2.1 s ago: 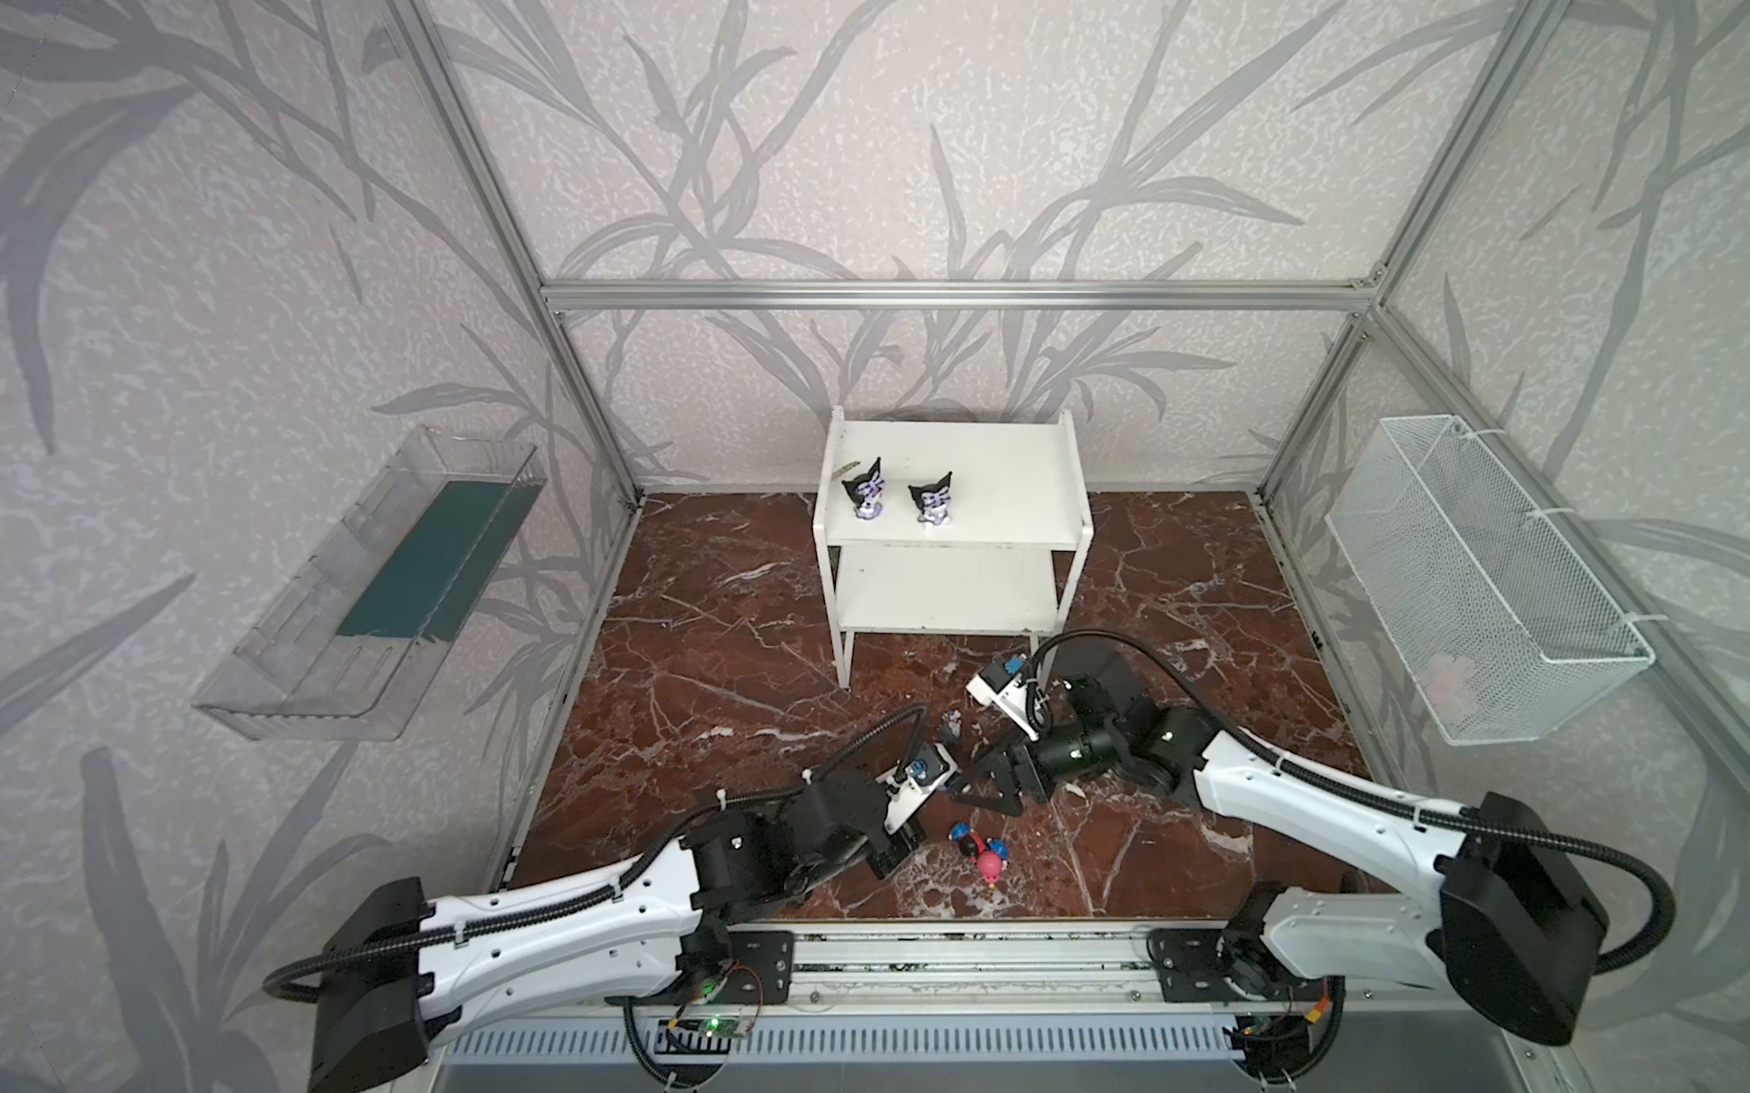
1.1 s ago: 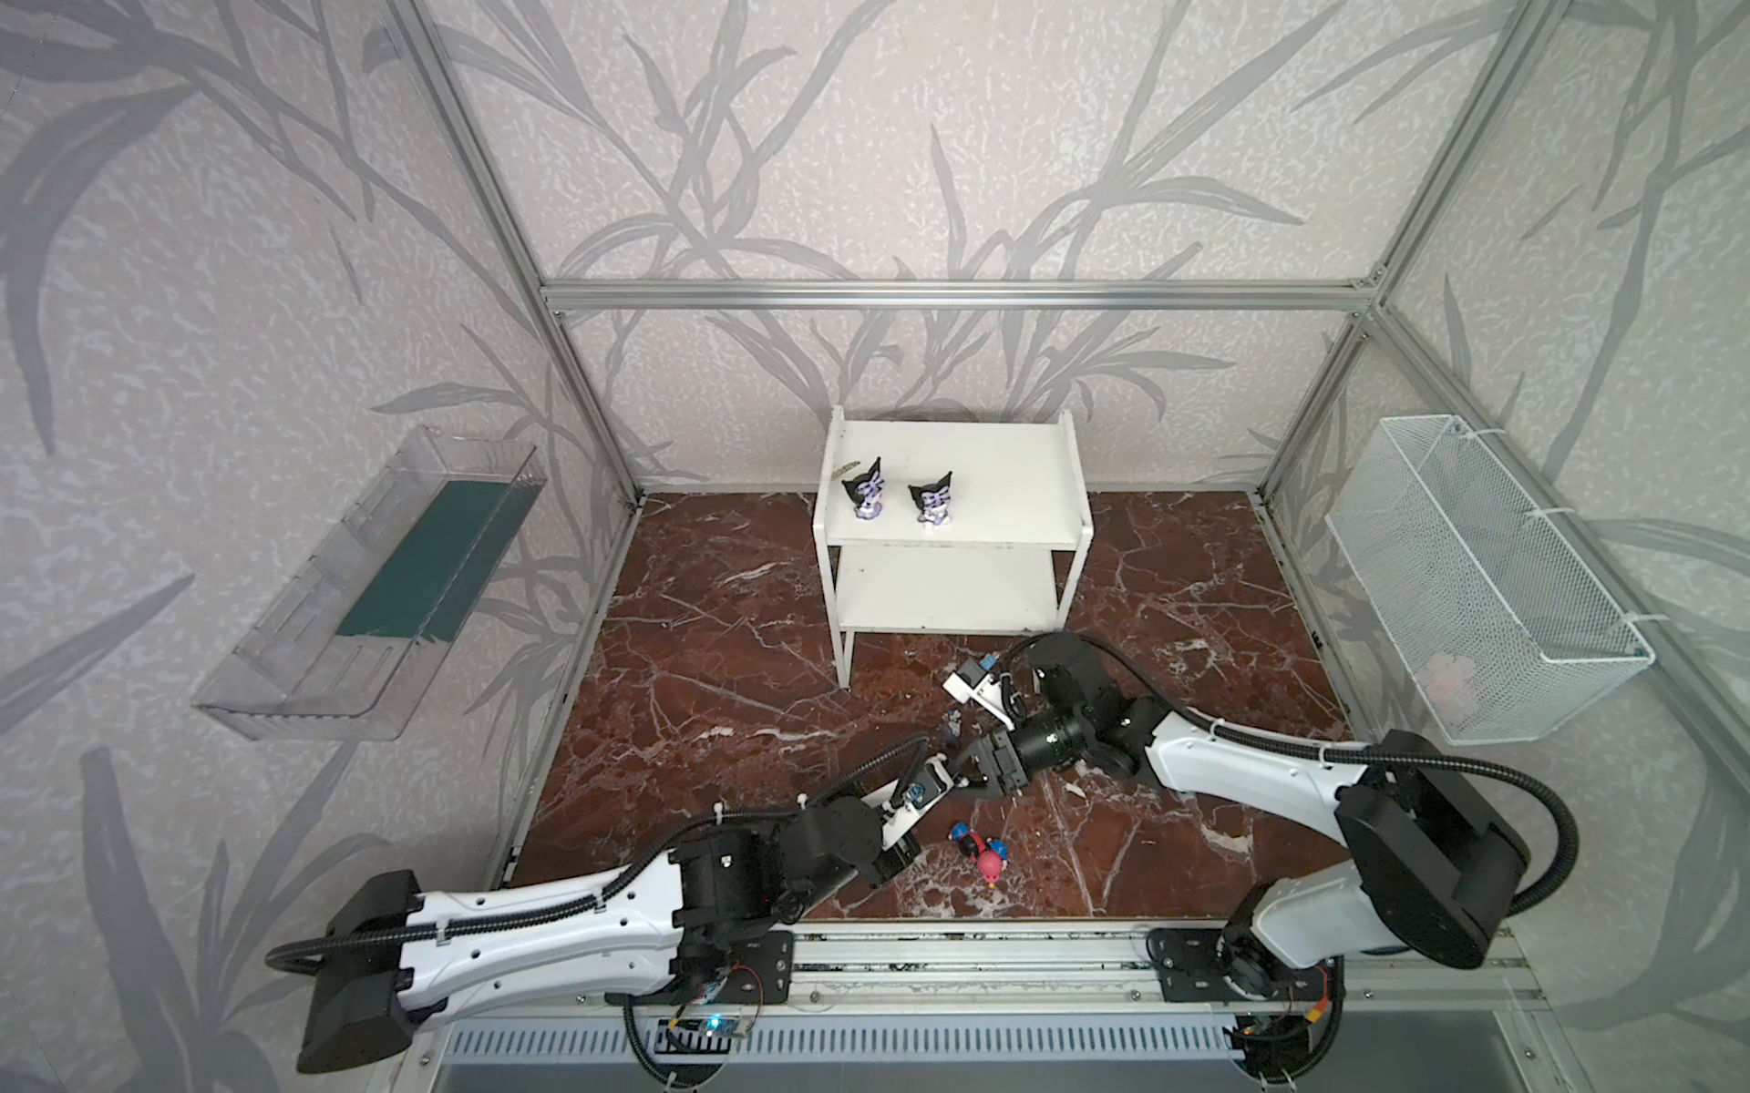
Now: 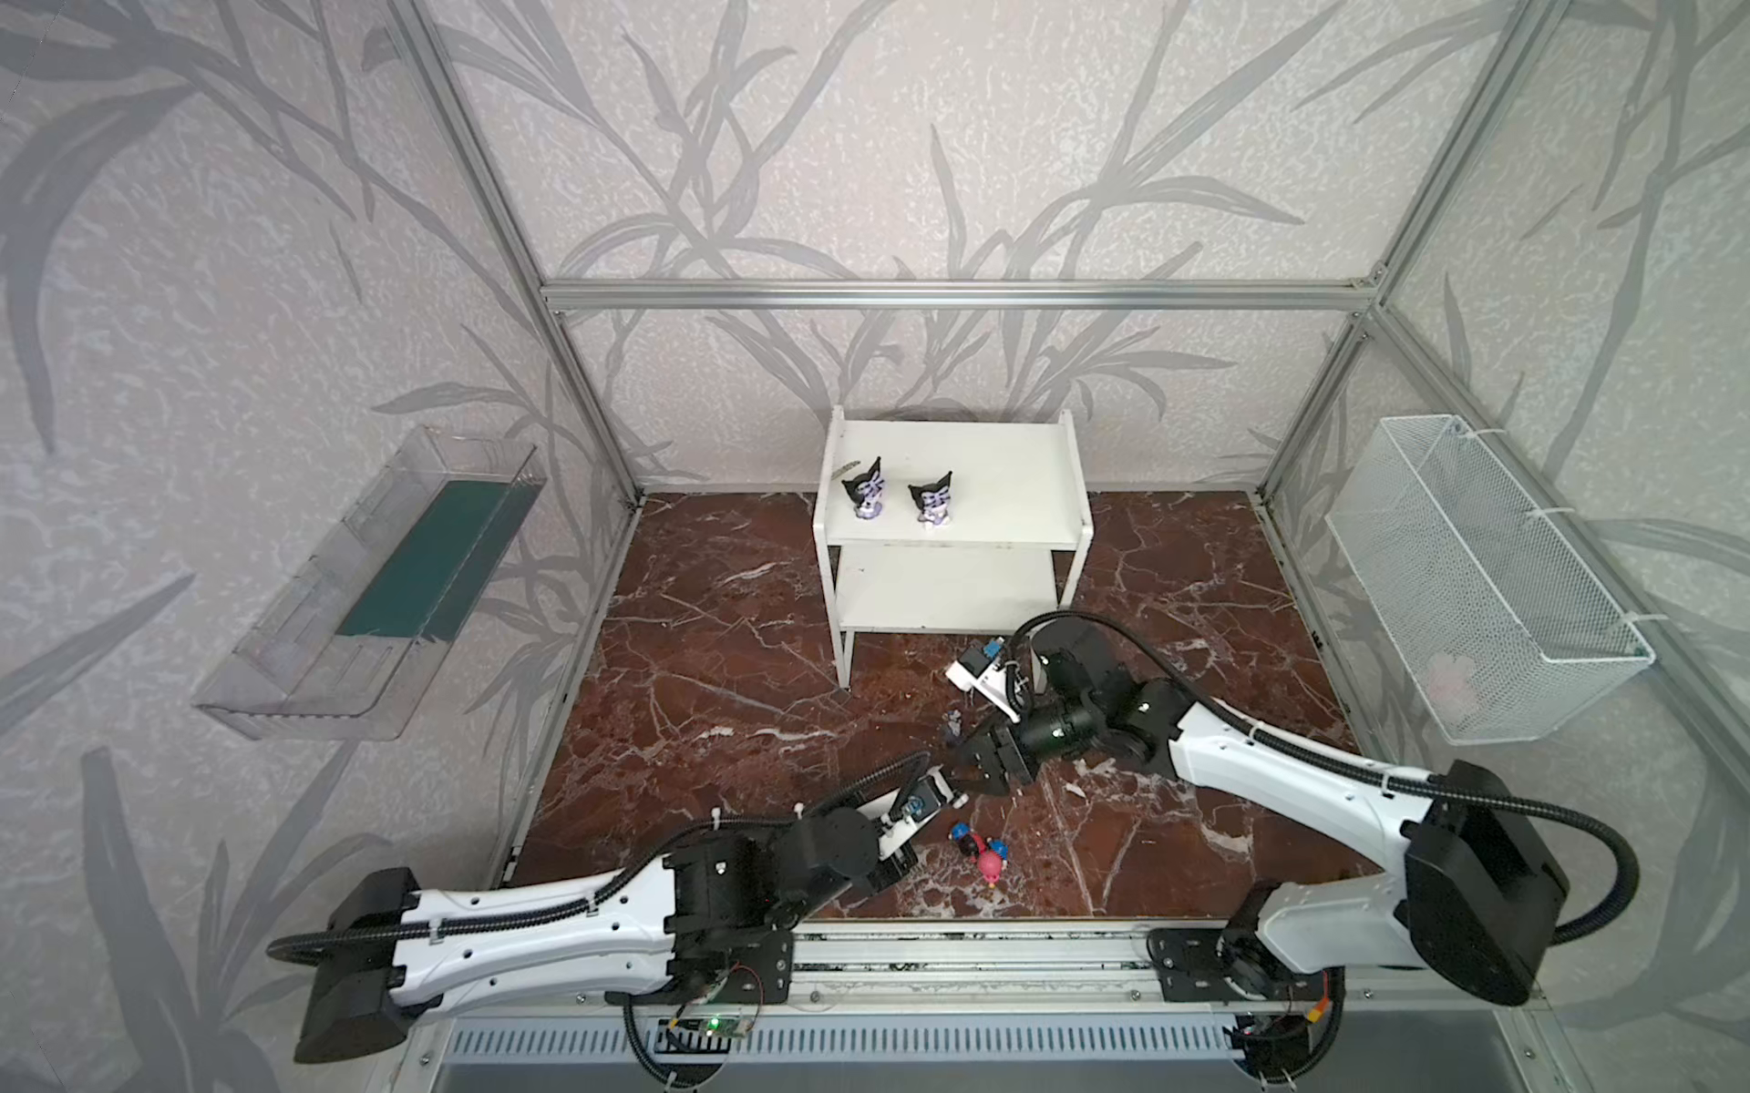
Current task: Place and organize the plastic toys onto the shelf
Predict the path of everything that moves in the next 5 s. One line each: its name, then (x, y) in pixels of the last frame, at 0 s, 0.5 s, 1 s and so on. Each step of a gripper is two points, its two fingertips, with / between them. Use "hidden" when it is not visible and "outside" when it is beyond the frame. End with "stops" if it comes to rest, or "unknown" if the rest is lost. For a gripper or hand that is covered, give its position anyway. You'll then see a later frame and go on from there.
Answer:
small purple-hooded figurine: hidden hidden hidden hidden hidden (961, 755) (978, 735) (984, 724) (980, 719) (974, 716) (941, 730)
robot's left gripper: (925, 802)/(925, 802) (926, 802)/(926, 802) (925, 803)/(925, 803) (920, 801)/(920, 801) (906, 772)/(926, 802) (889, 762)/(932, 803) (934, 747)/(960, 737) (965, 734)/(972, 726) (969, 724)/(970, 722) (960, 718)/(960, 718) (929, 733)/(929, 733)
robot's right gripper: (938, 780)/(954, 758) (938, 795)/(956, 765) (927, 792)/(944, 766) (926, 787)/(936, 771) (942, 787)/(953, 773) (956, 760)/(965, 741) (971, 743)/(983, 720) (974, 734)/(988, 711) (973, 730)/(988, 707) (967, 741)/(989, 706) (959, 738)/(992, 694)

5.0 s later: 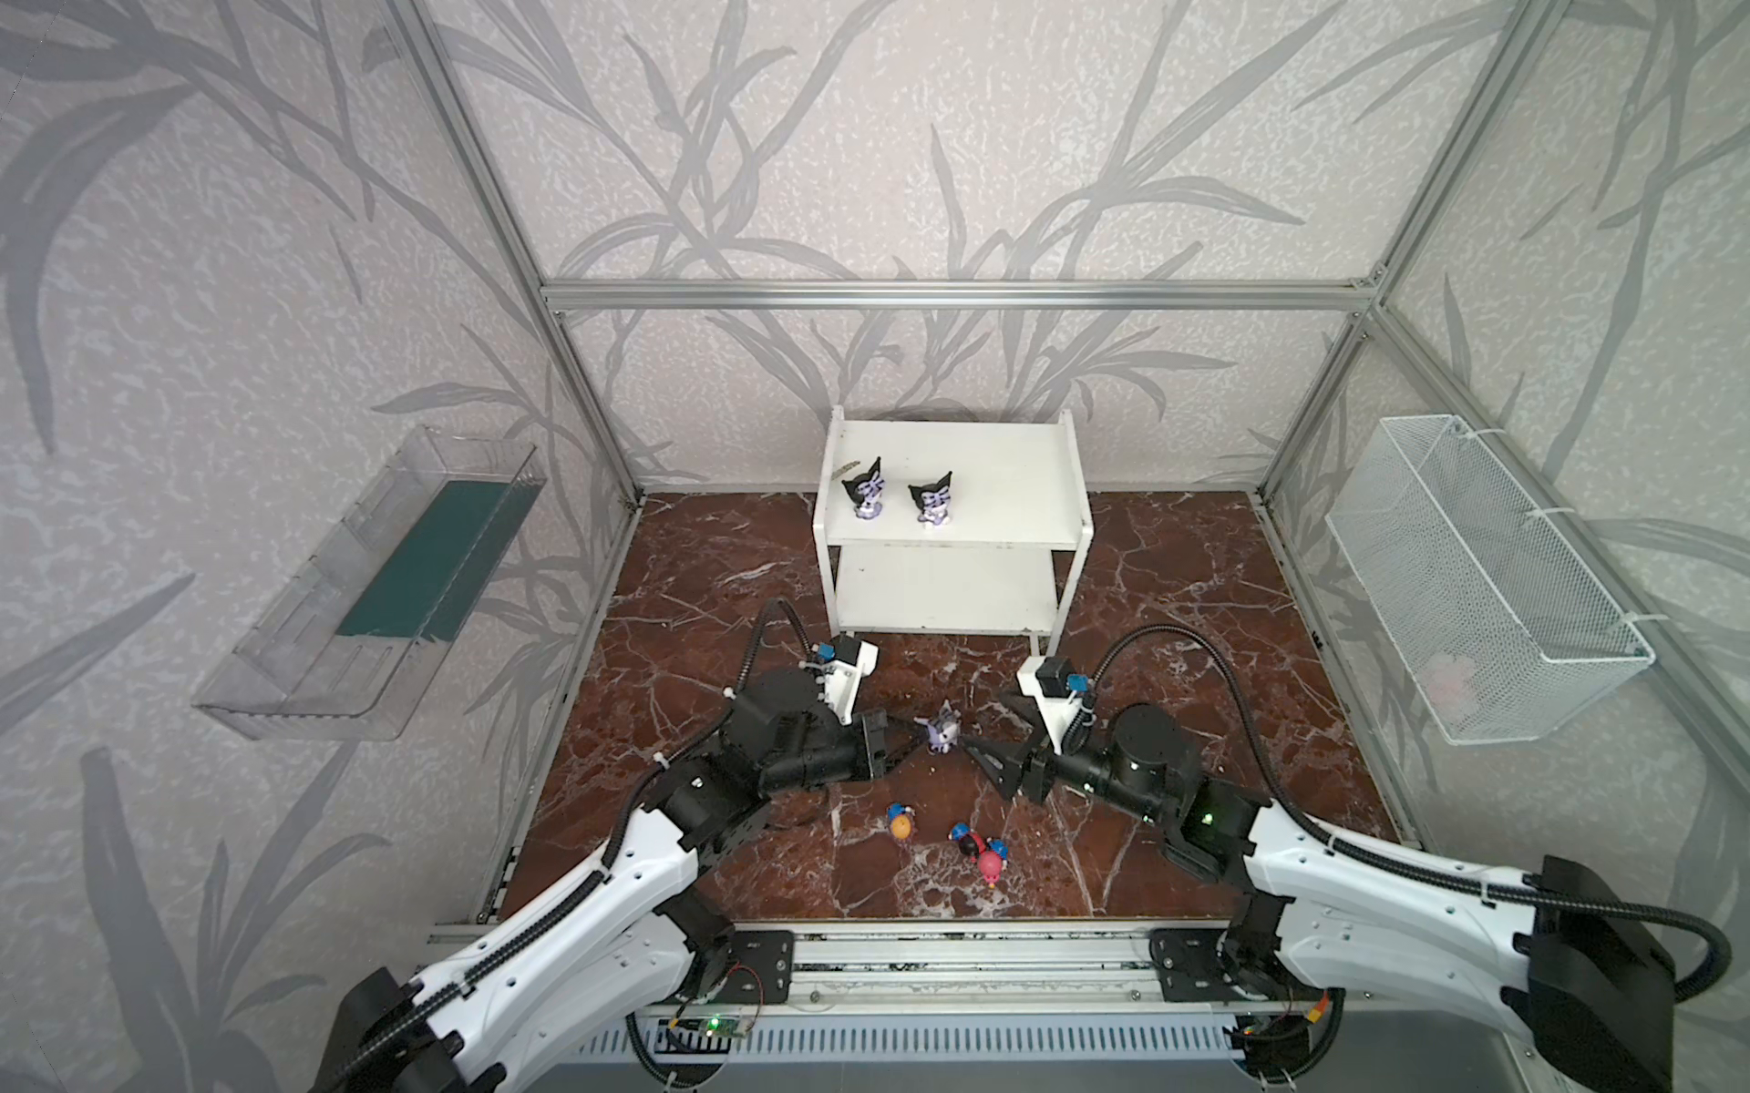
small purple-hooded figurine: (941, 730) (924, 751) (922, 746) (918, 740) (916, 738) (920, 734) (942, 689) (970, 603) (982, 538) (1001, 503) (993, 500)
robot's left gripper: (929, 733)/(929, 733) (911, 756)/(911, 756) (908, 755)/(908, 755) (905, 755)/(905, 755) (902, 755)/(902, 755) (884, 739)/(905, 751) (809, 701)/(871, 735) (789, 709)/(854, 747) stops
robot's right gripper: (959, 738)/(992, 694) (930, 744)/(957, 702) (913, 756)/(932, 724) (905, 754)/(919, 730) (902, 752)/(917, 729) (904, 748)/(919, 724) (933, 715)/(949, 688) (972, 584)/(996, 558) (966, 538)/(993, 520) (992, 500)/(1020, 487) (980, 496)/(1007, 485)

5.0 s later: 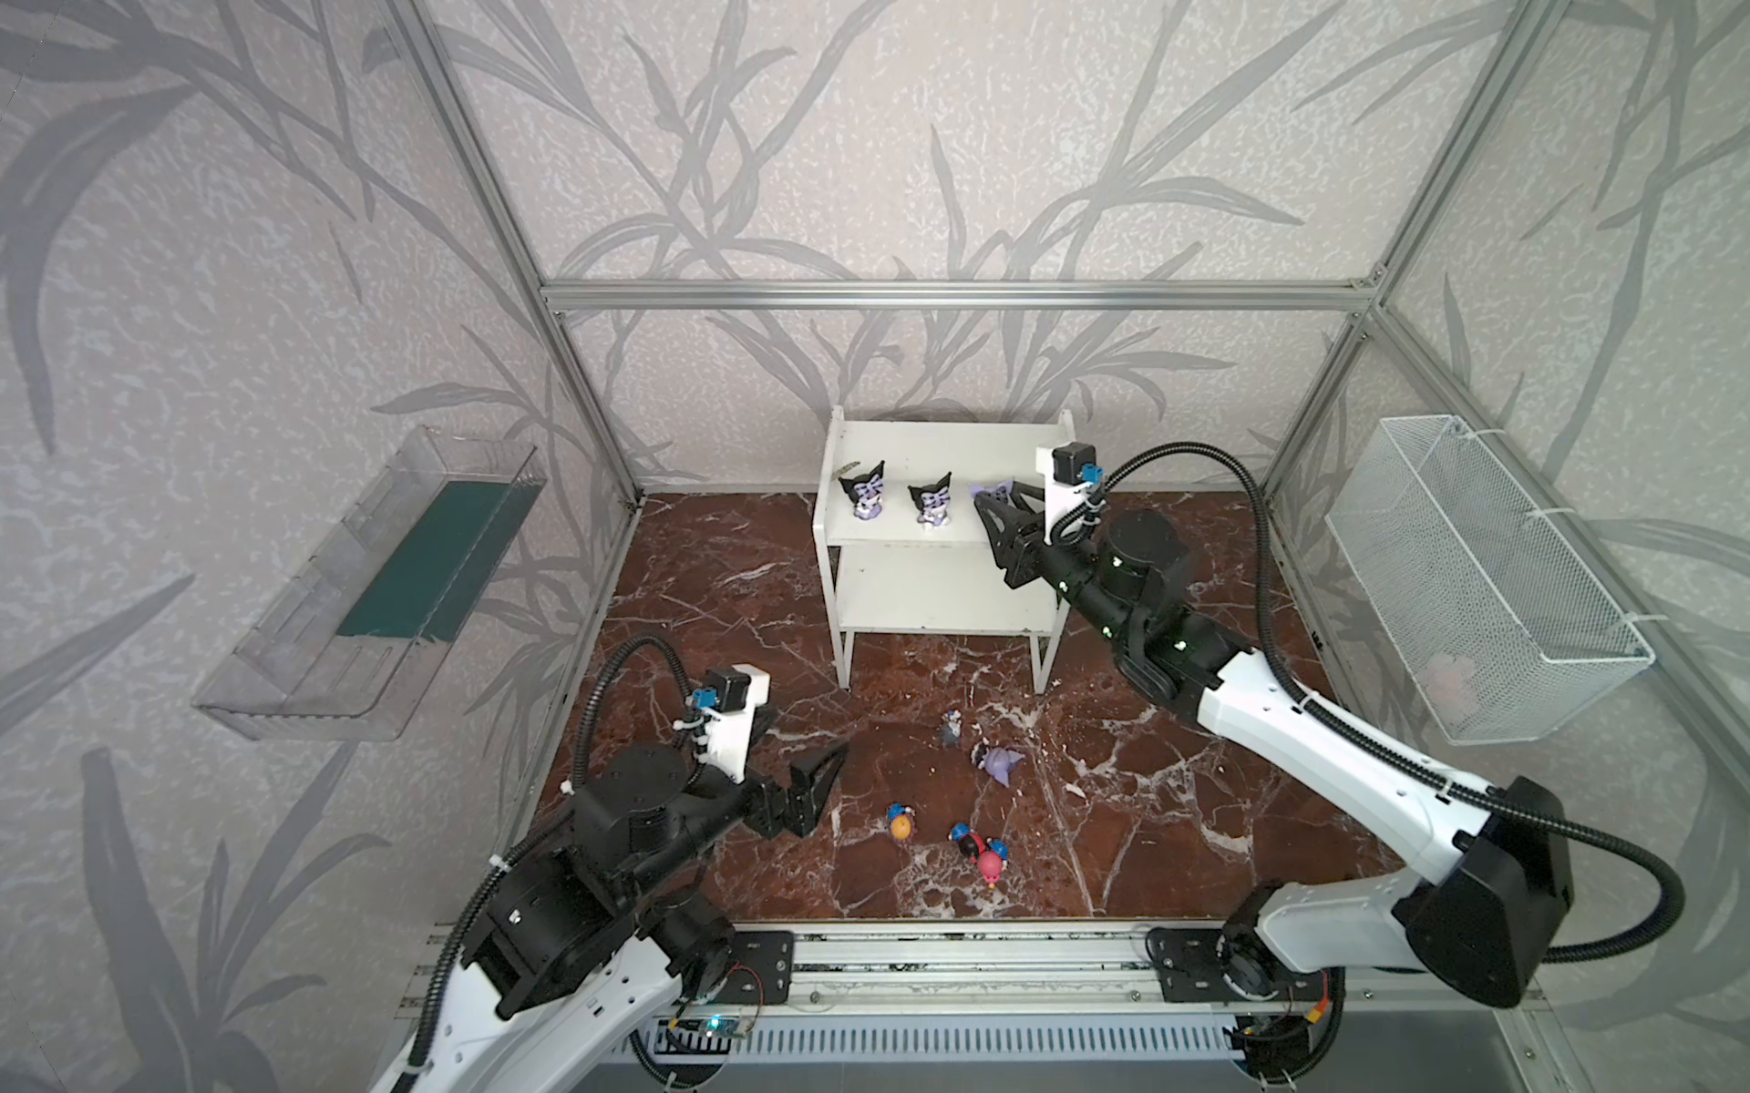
robot's right gripper: (980, 496)/(1007, 485) (972, 499)/(1007, 486) (966, 511)/(1000, 495) (983, 507)/(1017, 489) (983, 499)/(997, 489) (929, 534)/(943, 524) (919, 541)/(934, 532) (916, 539)/(931, 530) (911, 533)/(926, 524) (905, 531)/(921, 522) (964, 631)/(986, 608)

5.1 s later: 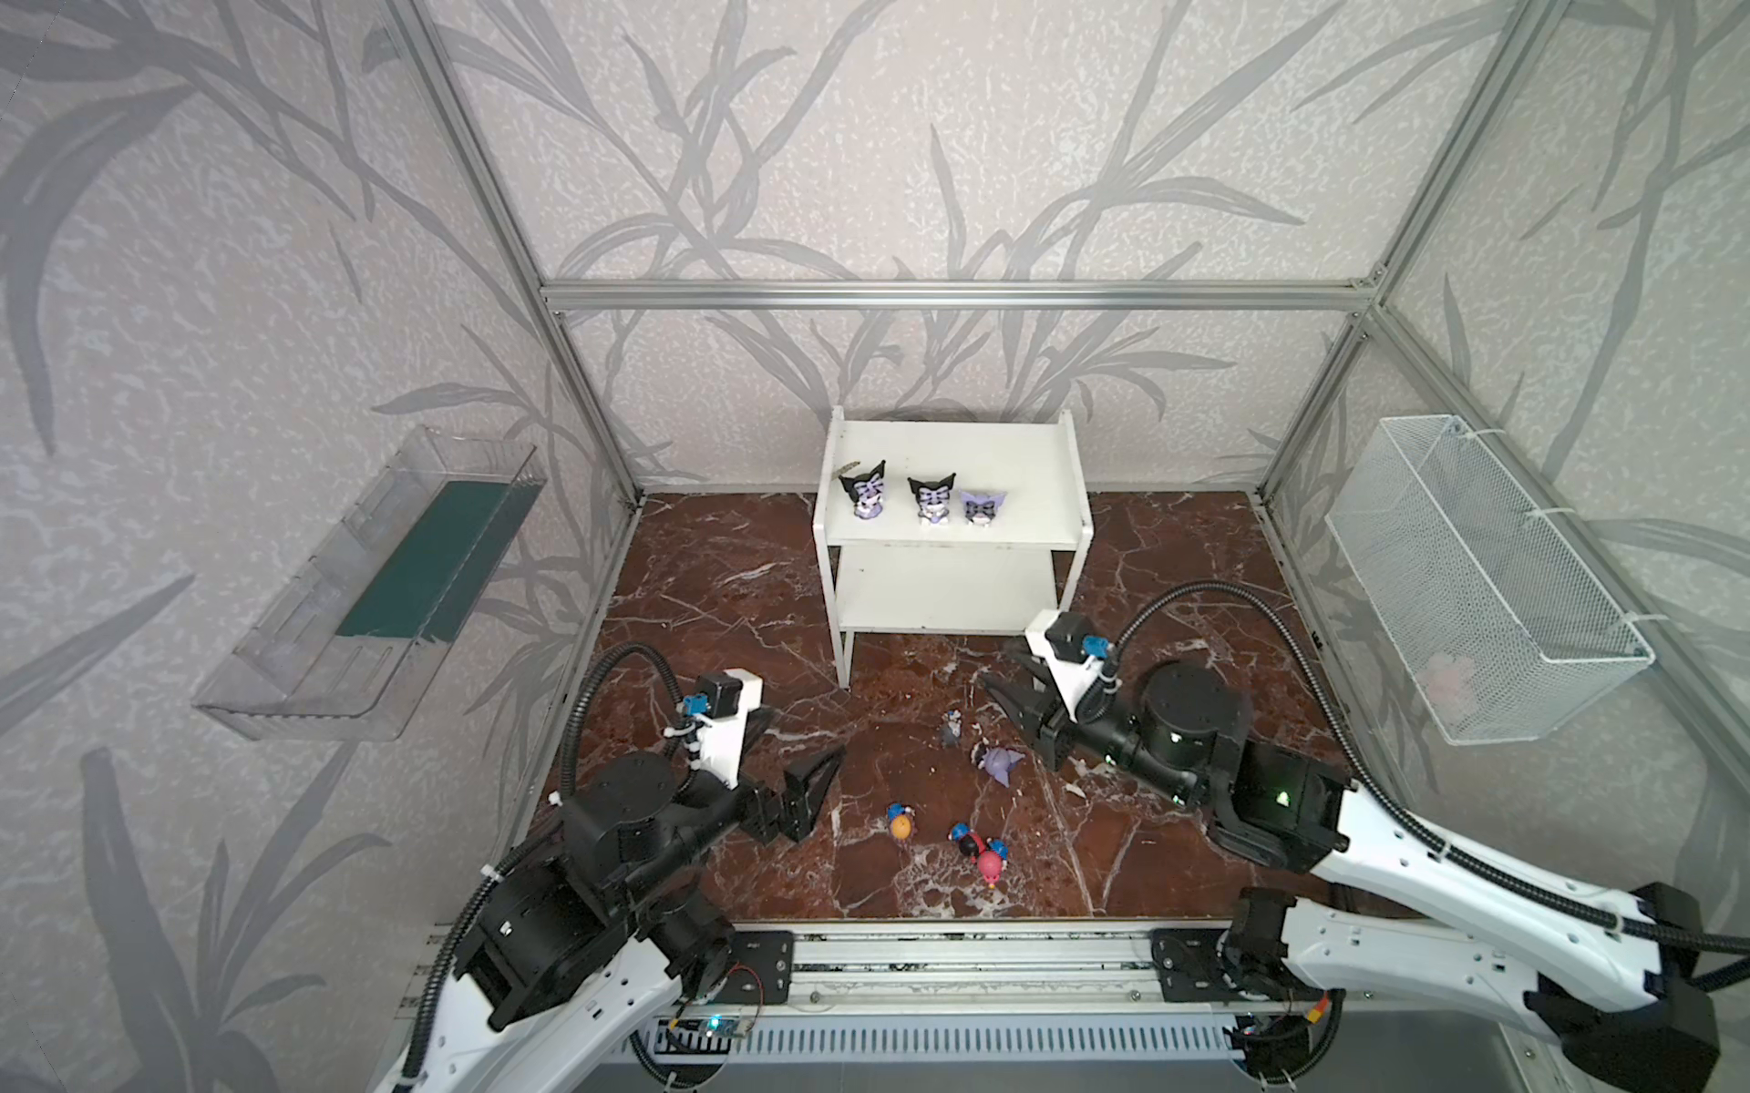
purple figurine with bow: (998, 765) (998, 765) (998, 765) (998, 765) (998, 765) hidden hidden hidden hidden (983, 786) (963, 783)
robot's left gripper: (781, 712)/(845, 752) (816, 712)/(877, 749) (858, 722)/(916, 747) (941, 752)/(982, 807) (984, 744)/(1001, 813) (995, 743)/(1002, 798) (999, 740)/(1004, 782) (1001, 740)/(1006, 772) (994, 759)/(999, 783) (986, 791)/(992, 817) (959, 780)/(967, 810)
robot's right gripper: (979, 678)/(1003, 650) (1000, 781)/(1035, 753) (1005, 757)/(1050, 735) (1042, 752)/(1097, 737) (1076, 754)/(1133, 750) (1079, 754)/(1137, 752) (1079, 754)/(1136, 752) (1078, 757)/(1134, 754) (1077, 758)/(1132, 753) (1043, 778)/(1077, 743) (1013, 802)/(1018, 741)

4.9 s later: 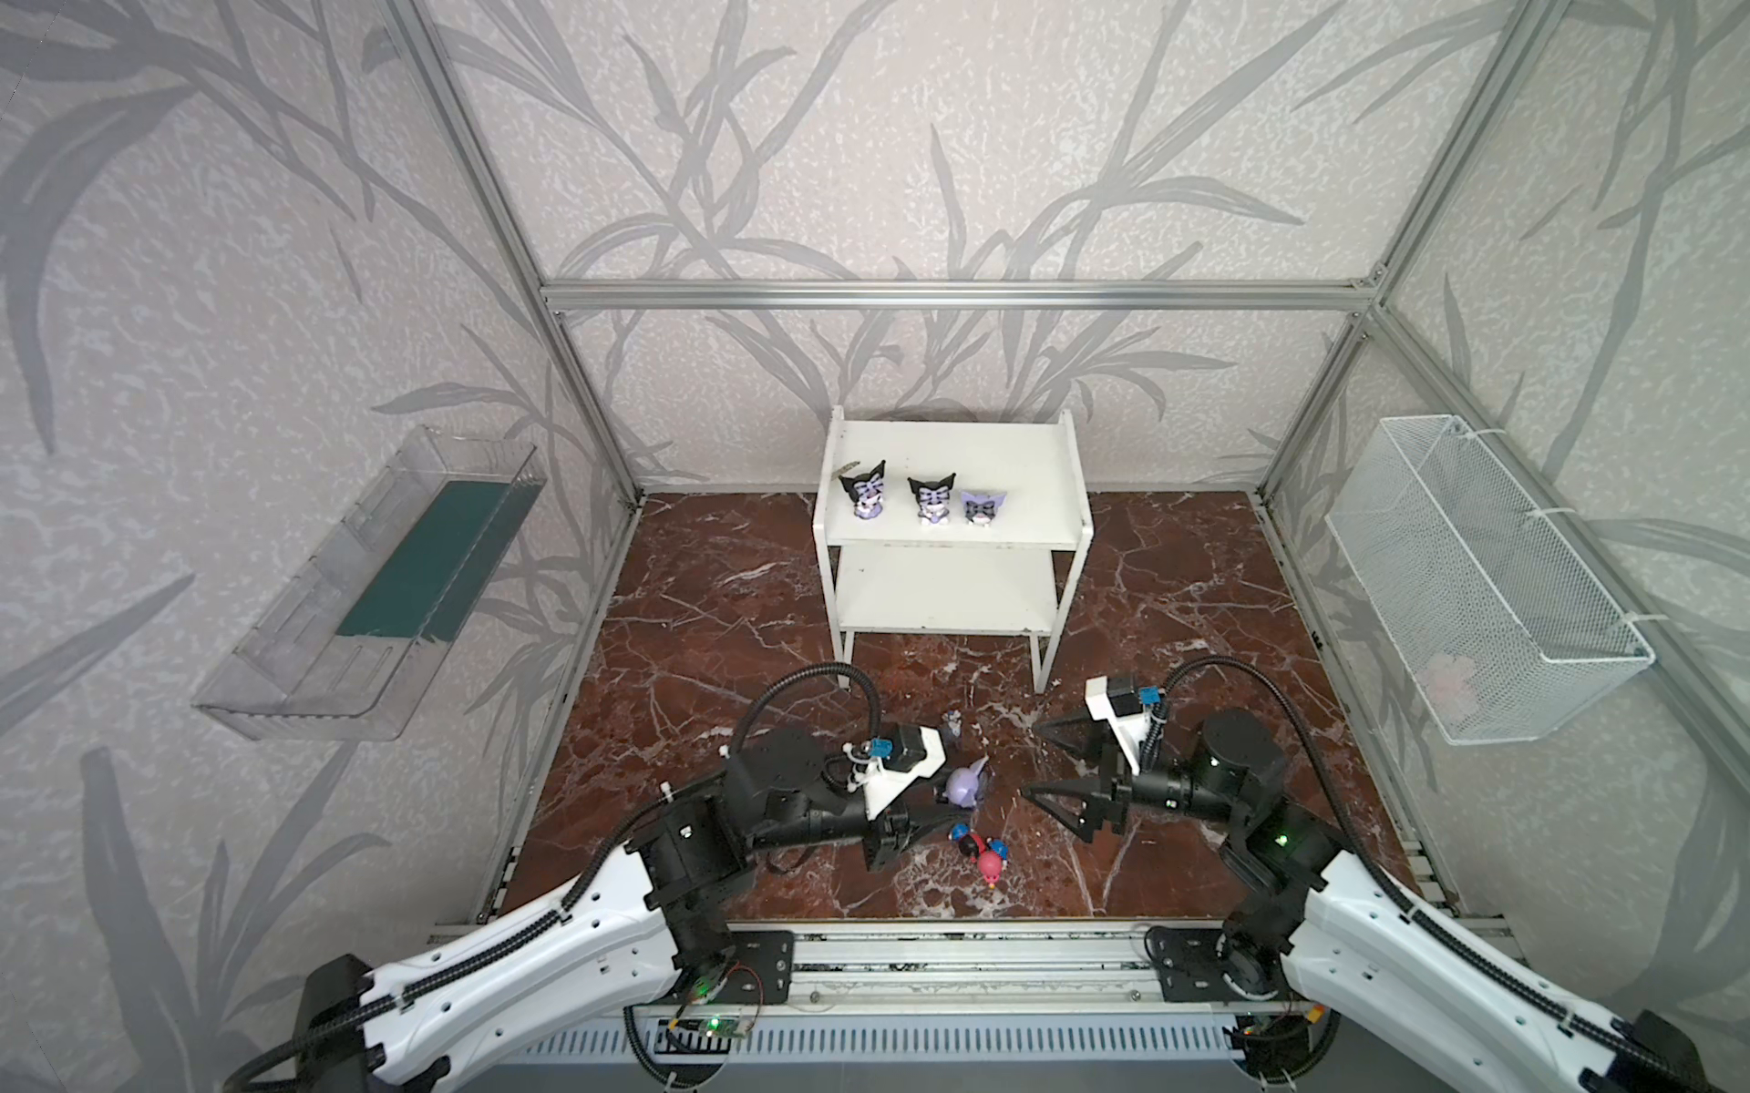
purple figurine with bow: (965, 784) (956, 780) (951, 775) (947, 755) (963, 698) (1031, 568) (1051, 524) (1055, 500) (1041, 504) (1039, 506) hidden
robot's left gripper: (963, 781)/(970, 811) (957, 779)/(965, 808) (954, 779)/(962, 808) (947, 769)/(958, 800) (878, 689)/(930, 766) (839, 646)/(904, 712) (839, 614)/(909, 679) stops
robot's right gripper: (1021, 790)/(1030, 733) (978, 817)/(978, 745) (959, 806)/(961, 753) (957, 786)/(959, 764) (963, 709)/(972, 689) (1029, 577)/(1050, 563) (1017, 524)/(1041, 512) (1058, 492)/(1083, 485) (1037, 507)/(1061, 502) (1028, 502)/(1055, 496) (1014, 499)/(1057, 489)

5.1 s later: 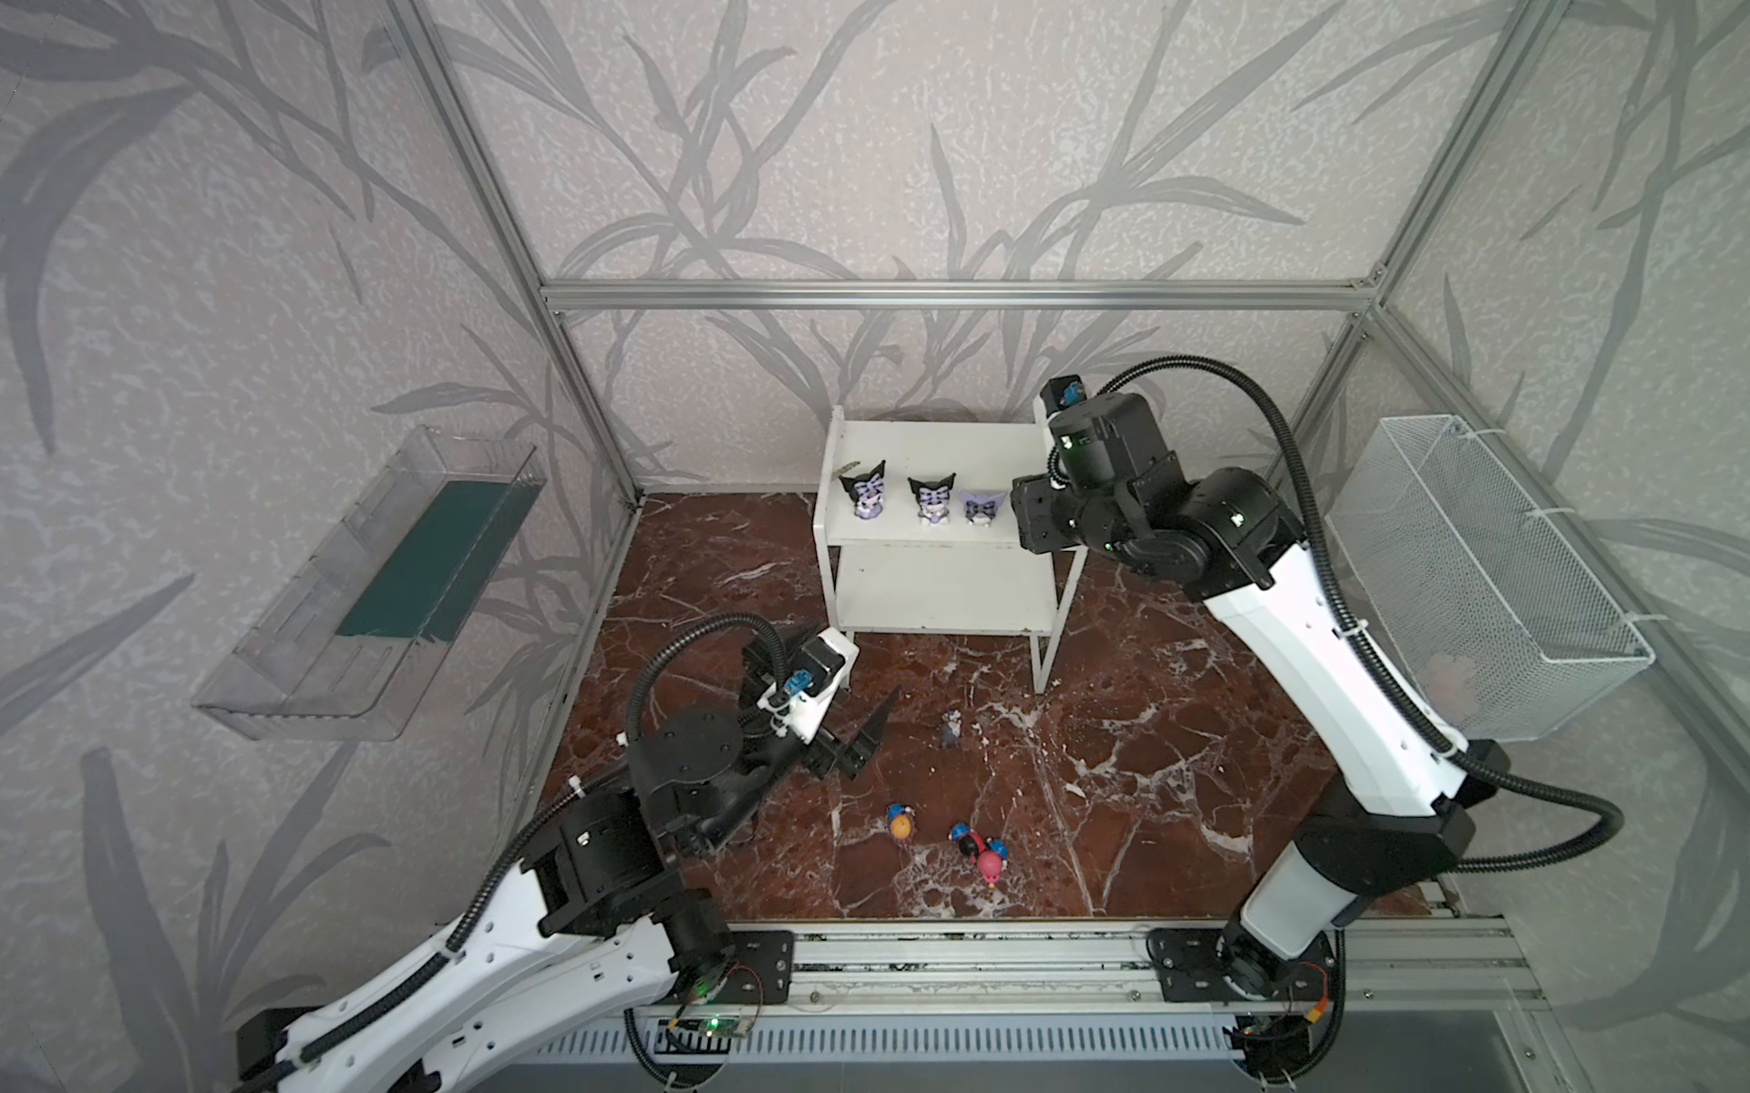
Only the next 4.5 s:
tiny grey-blue figurine: (951, 727) (951, 727) (951, 727) (951, 727) (951, 727) (951, 727) hidden hidden (979, 781) (975, 784)
robot's left gripper: (829, 622)/(900, 687) (839, 629)/(908, 695) (850, 706)/(911, 759) (856, 766)/(916, 803) (895, 771)/(946, 802) (922, 729)/(974, 748) (951, 705)/(992, 719) (986, 743)/(1010, 758) (953, 733)/(994, 770) (868, 717)/(925, 758)
robot's right gripper: (1013, 498)/(1061, 488) (1036, 592)/(1108, 553) (981, 804)/(1025, 752) (972, 824)/(1004, 793) (993, 788)/(1022, 771) (1013, 787)/(1041, 769) (1036, 782)/(1065, 765) (1041, 781)/(1072, 764) (1018, 800)/(1060, 772) (994, 798)/(1038, 759)

